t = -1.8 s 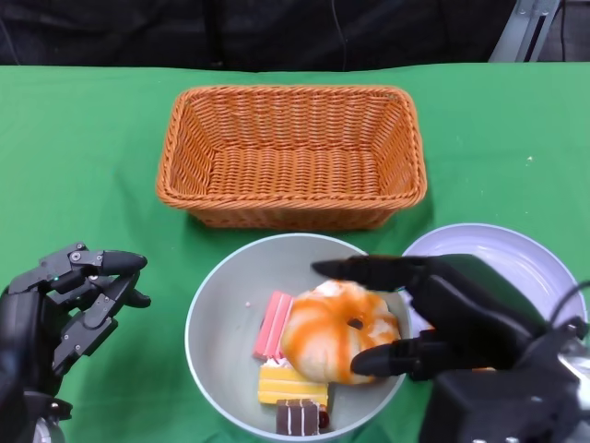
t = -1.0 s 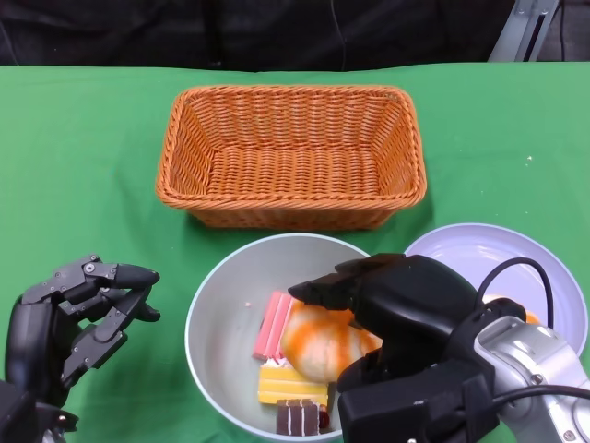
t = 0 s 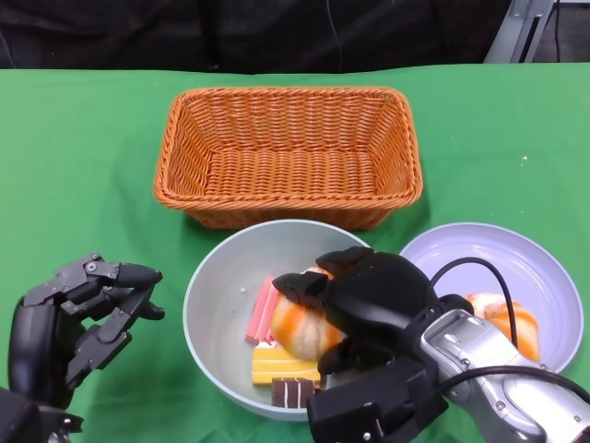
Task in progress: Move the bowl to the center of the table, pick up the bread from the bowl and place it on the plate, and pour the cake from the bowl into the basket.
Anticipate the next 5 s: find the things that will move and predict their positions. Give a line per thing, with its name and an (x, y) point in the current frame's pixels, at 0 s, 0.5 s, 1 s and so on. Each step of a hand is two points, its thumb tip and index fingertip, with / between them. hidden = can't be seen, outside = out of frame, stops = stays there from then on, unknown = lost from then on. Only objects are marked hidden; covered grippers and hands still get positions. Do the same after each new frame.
orange-striped ring bread: (328, 314) (325, 317) (317, 284) (320, 242) (369, 241) (448, 250) (514, 278) (517, 284) (507, 283) (498, 281) (494, 278)
left robot hand: (151, 288)/(160, 276) (150, 289)/(159, 277) (150, 289)/(159, 277) (147, 289)/(156, 276) (142, 287)/(151, 275) (140, 288)/(148, 276) (138, 290)/(146, 278) (137, 289)/(145, 277) (138, 291)/(146, 279) stops
right robot hand: (320, 367)/(274, 282) (314, 358)/(278, 295) (313, 325)/(278, 271) (319, 289)/(290, 229) (370, 291)/(346, 223) (442, 294)/(423, 229) (501, 311)/(487, 253) (502, 318)/(491, 258) (489, 324)/(478, 252) (476, 325)/(470, 246) (473, 317)/(470, 239)

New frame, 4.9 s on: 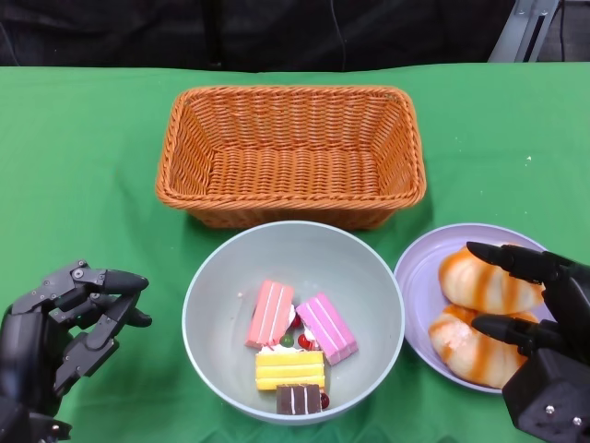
pale gray bowl: (293, 323) (293, 323) (293, 323) (293, 323) (293, 323) (293, 323) (293, 323) (293, 323) (293, 323) (298, 317) (302, 306)
yellow cake slice: (289, 370) (289, 370) (289, 370) (289, 370) (289, 370) (289, 370) (289, 370) (289, 370) (289, 370) (296, 364) (301, 353)
chocolate cake slice: (300, 401) (300, 401) (300, 401) (300, 401) (300, 401) (300, 401) (300, 401) (300, 401) (300, 401) (308, 395) (318, 376)
magenta cake slice: (325, 329) (325, 329) (325, 329) (325, 329) (325, 329) (325, 329) (325, 329) (325, 329) (325, 329) (330, 321) (331, 312)
left robot hand: (138, 294)/(147, 282) (146, 295)/(157, 275) (170, 333)/(196, 279) (194, 366)/(232, 283) (187, 377)/(237, 303) (181, 388)/(242, 324) (183, 388)/(244, 331) (195, 399)/(258, 362) (199, 391)/(262, 358) (212, 387)/(260, 370) (224, 377)/(256, 366)
right robot hand: (473, 322)/(467, 246) (474, 295)/(478, 213) (489, 278)/(478, 231) (502, 266)/(479, 254) (488, 279)/(468, 268) (474, 293)/(458, 282) (470, 295)/(454, 284) (470, 293)/(454, 281) (468, 296)/(453, 285) (466, 298)/(450, 287) (464, 301)/(447, 290)

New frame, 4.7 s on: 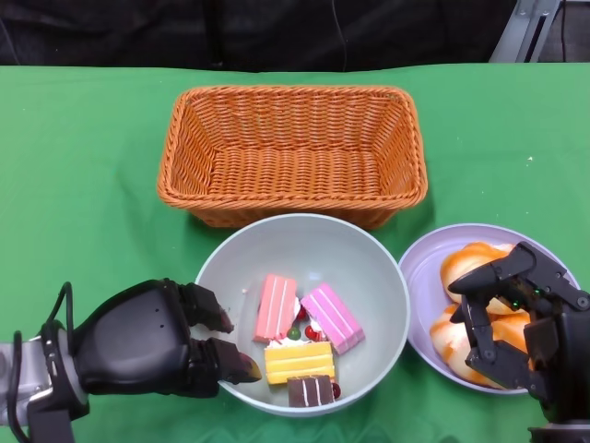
pale gray bowl: (300, 315) (303, 300) (298, 261) (309, 226) (333, 180) (338, 138) (343, 109) (356, 116) (367, 113) (350, 89) (332, 65)
salmon pink cake slice: (277, 308) (274, 302) (280, 274) (289, 245) (308, 204) (313, 167) (317, 142) (325, 150) hidden hidden hidden
yellow cake slice: (299, 362) (302, 347) (310, 312) (319, 274) (340, 226) hidden hidden hidden hidden hidden hidden
chocolate cake slice: (312, 392) (322, 365) (318, 319) (321, 273) (348, 218) (365, 161) (378, 114) (386, 109) (386, 108) (328, 134) (270, 160)
magenta cake slice: (332, 318) (330, 307) (340, 267) (352, 228) (369, 185) (369, 144) (368, 115) (374, 122) hidden hidden hidden
left robot hand: (217, 386)/(259, 375) (229, 372)/(254, 361) (228, 352)/(242, 337) (232, 320)/(242, 296) (260, 270)/(268, 240) (281, 223)/(289, 188) (300, 186)/(309, 147) (316, 184)/(322, 141) (328, 175)/(331, 130) (320, 143)/(315, 97) (313, 110)/(300, 64)
right robot hand: (465, 299)/(449, 288) (463, 302)/(446, 291) (461, 303)/(444, 292) (456, 308)/(438, 297) (439, 323)/(419, 312) (434, 331)/(415, 320) (431, 338)/(412, 327) (427, 343)/(409, 333) (422, 350)/(403, 340) (420, 354)/(401, 344) (418, 358)/(399, 348)

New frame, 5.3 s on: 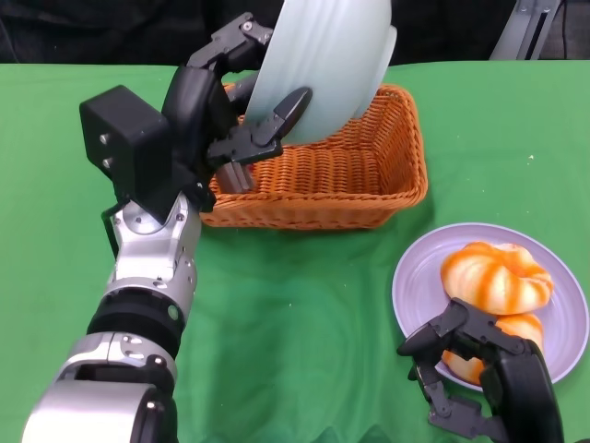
pale gray bowl: (322, 51) (332, 29) (320, 29) (296, 45) (303, 39) (338, 32) (329, 69) (312, 107) (259, 143) (223, 166) (219, 221)
yellow cake slice: hidden hidden hidden (239, 158) (224, 162) (224, 162) (224, 162) (224, 162) hidden hidden hidden
magenta cake slice: hidden hidden hidden (241, 177) (227, 173) (226, 173) (226, 173) (226, 173) hidden hidden hidden
left robot hand: (309, 90)/(290, 44) (316, 54)/(286, 14) (300, 25)/(264, 1) (279, 18)/(242, 2) (289, 27)/(253, 4) (320, 73)/(295, 25) (292, 136)/(286, 95) (261, 196)/(271, 162) (217, 240)/(230, 220) (191, 277)/(203, 266) (184, 331)/(194, 323)
right robot hand: (417, 360)/(398, 351) (420, 357)/(402, 347) (421, 359)/(403, 350) (422, 364)/(404, 355) (421, 364)/(403, 356) (418, 364)/(400, 356) (417, 363)/(398, 355) (417, 361)/(398, 353) (421, 357)/(402, 348) (434, 340)/(416, 329) (442, 328)/(424, 318)

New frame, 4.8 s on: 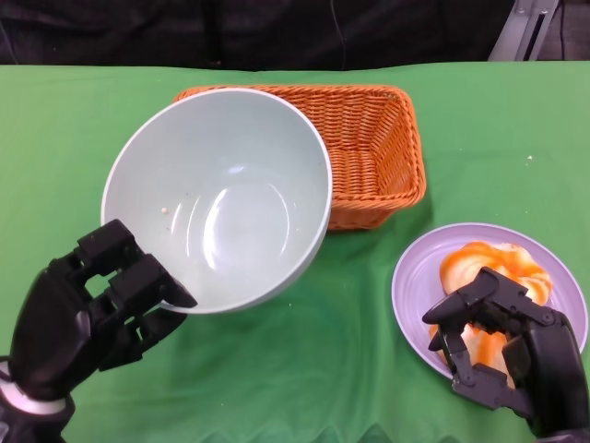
pale gray bowl: (217, 200) (222, 251) (218, 278) (208, 295) (207, 294) (220, 287) stops
left robot hand: (185, 313)/(195, 304) (182, 359)/(192, 352) (178, 377)/(187, 372) (174, 393)/(186, 389) (183, 410)/(211, 378) (200, 409)/(237, 332) (199, 374)/(221, 277) (198, 339)/(206, 222) (204, 271)/(206, 213) (184, 264)/(190, 236) (176, 260)/(184, 250)

